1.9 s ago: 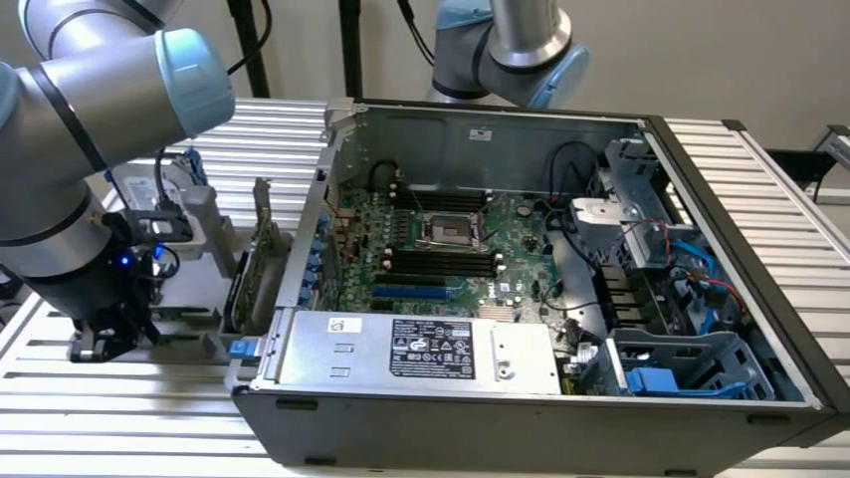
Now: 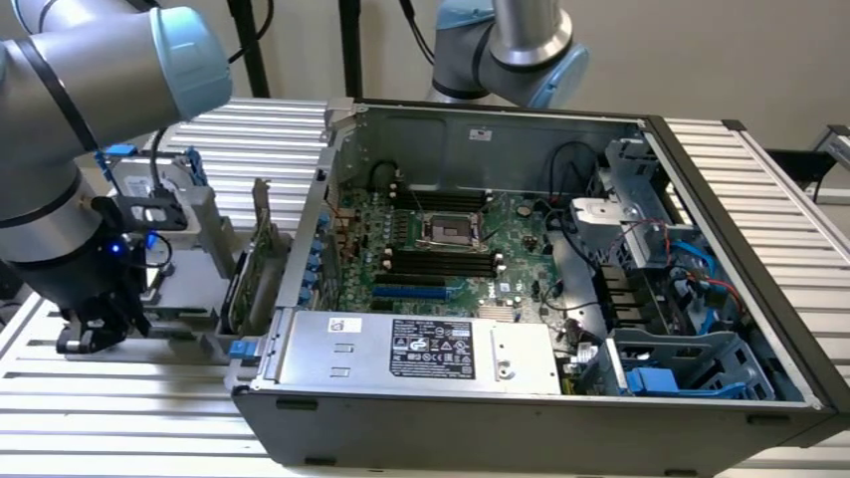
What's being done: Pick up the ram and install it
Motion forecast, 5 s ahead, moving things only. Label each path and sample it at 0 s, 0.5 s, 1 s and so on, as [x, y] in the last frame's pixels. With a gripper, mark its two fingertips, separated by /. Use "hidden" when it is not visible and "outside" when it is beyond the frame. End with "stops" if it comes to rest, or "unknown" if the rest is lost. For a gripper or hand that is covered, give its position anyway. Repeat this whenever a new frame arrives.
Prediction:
green RAM stick: [129, 331] [116, 320] [107, 309] [103, 296] [102, 281] [115, 266] [130, 250] [150, 236] [172, 224] [195, 214] [220, 209]
gripper: [138, 330]/[137, 334] [130, 319]/[129, 323] [121, 307]/[120, 310] [115, 294]/[114, 297] [120, 280]/[119, 283] [132, 265]/[131, 269] [146, 249]/[144, 253] [161, 232]/[160, 236] [183, 218]/[181, 221] [208, 209]/[207, 212] [235, 204]/[234, 207]

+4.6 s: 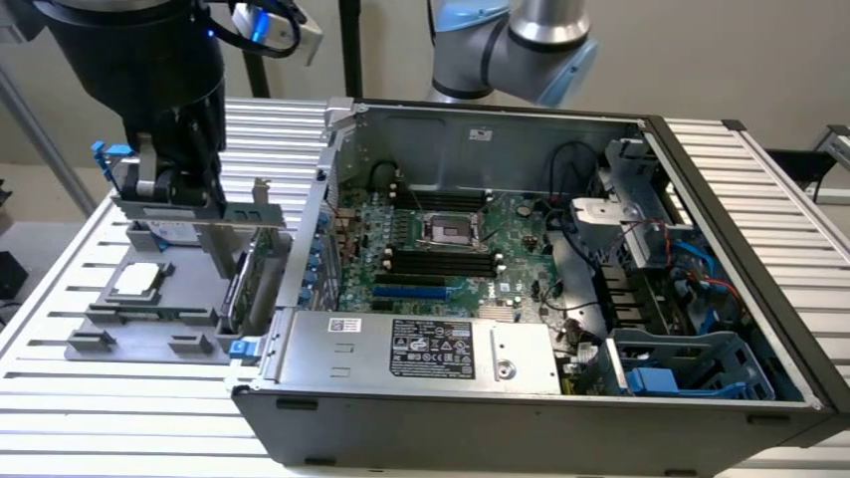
green RAM stick: [199, 212] [226, 208] [253, 205] [281, 204] [308, 205] [335, 205] [360, 204] [384, 201] [409, 198] [428, 191] [436, 183]
gripper: [214, 207]/[213, 211] [241, 203]/[240, 207] [269, 201]/[268, 205] [296, 201]/[295, 204] [323, 201]/[323, 205] [350, 202]/[350, 205] [377, 202]/[377, 206] [404, 203]/[404, 206] [429, 199]/[429, 203] [440, 188]/[441, 191] [447, 180]/[448, 184]

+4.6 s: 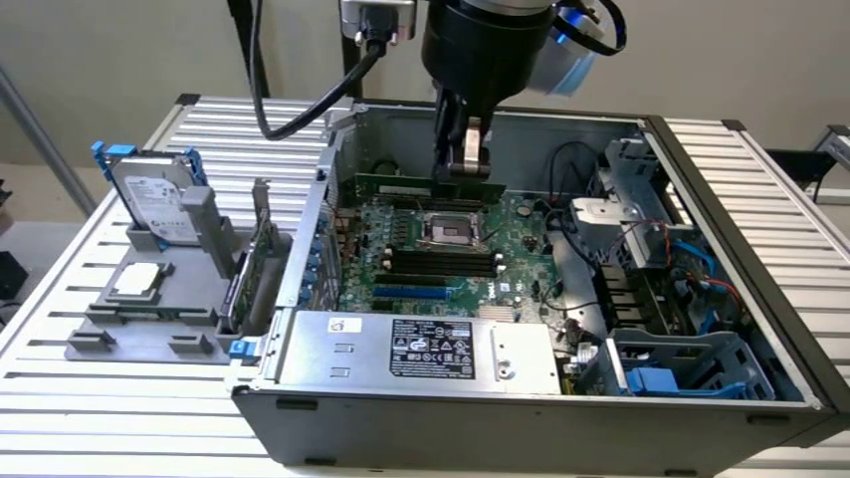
green RAM stick: [430, 189] [437, 183] [443, 180] [449, 179] stops
gripper: [442, 186]/[442, 189] [449, 180]/[449, 183] [454, 178]/[454, 181] stops

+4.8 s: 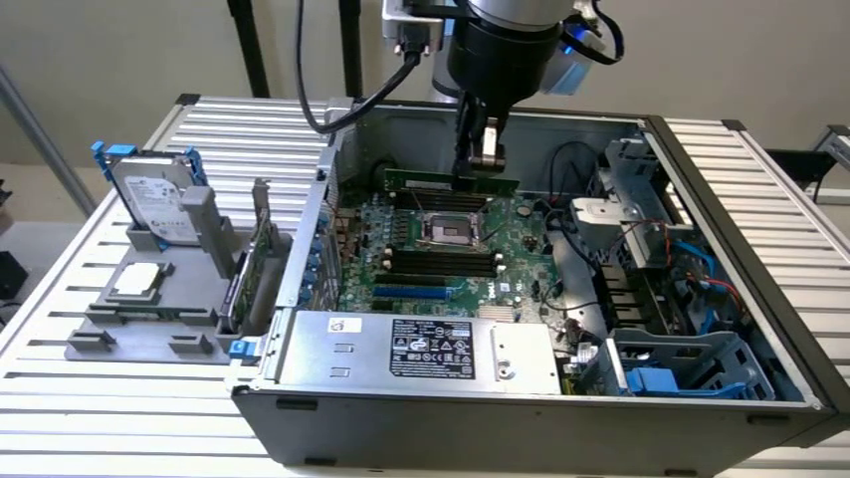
green RAM stick: [450, 183] [449, 183] [447, 183] [446, 185] [446, 191] [446, 198] [448, 204] [449, 211] [450, 216] [450, 221] [450, 226]
gripper: [461, 181]/[461, 184] [459, 179]/[459, 181] [456, 178]/[457, 180] [456, 182]/[456, 185] [455, 189]/[455, 192] [455, 196]/[455, 198] [458, 202]/[459, 204] [460, 208]/[461, 210] [459, 214]/[460, 216] [459, 220]/[459, 222] [458, 225]/[458, 228]

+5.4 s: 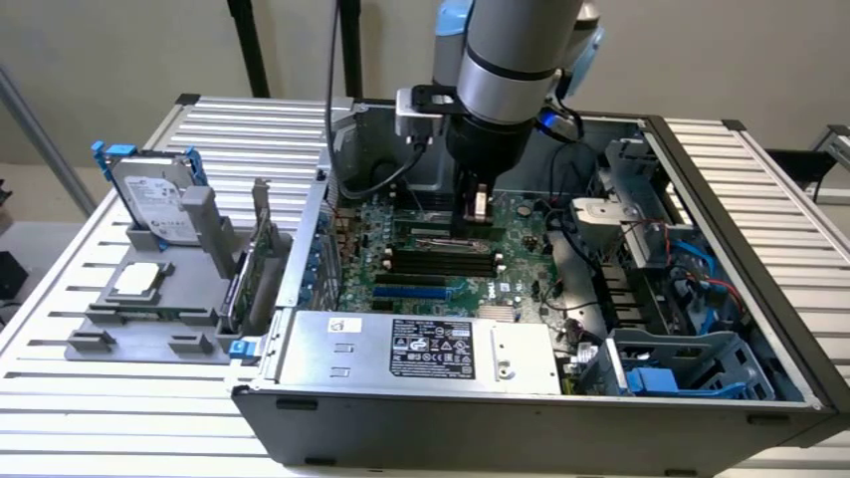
green RAM stick: [449, 230] [449, 236] [448, 242] [447, 247] [445, 252] stops
gripper: [457, 229]/[457, 232] [456, 235]/[456, 237] [456, 240]/[456, 243] [455, 246]/[455, 249] [453, 251]/[454, 254] stops

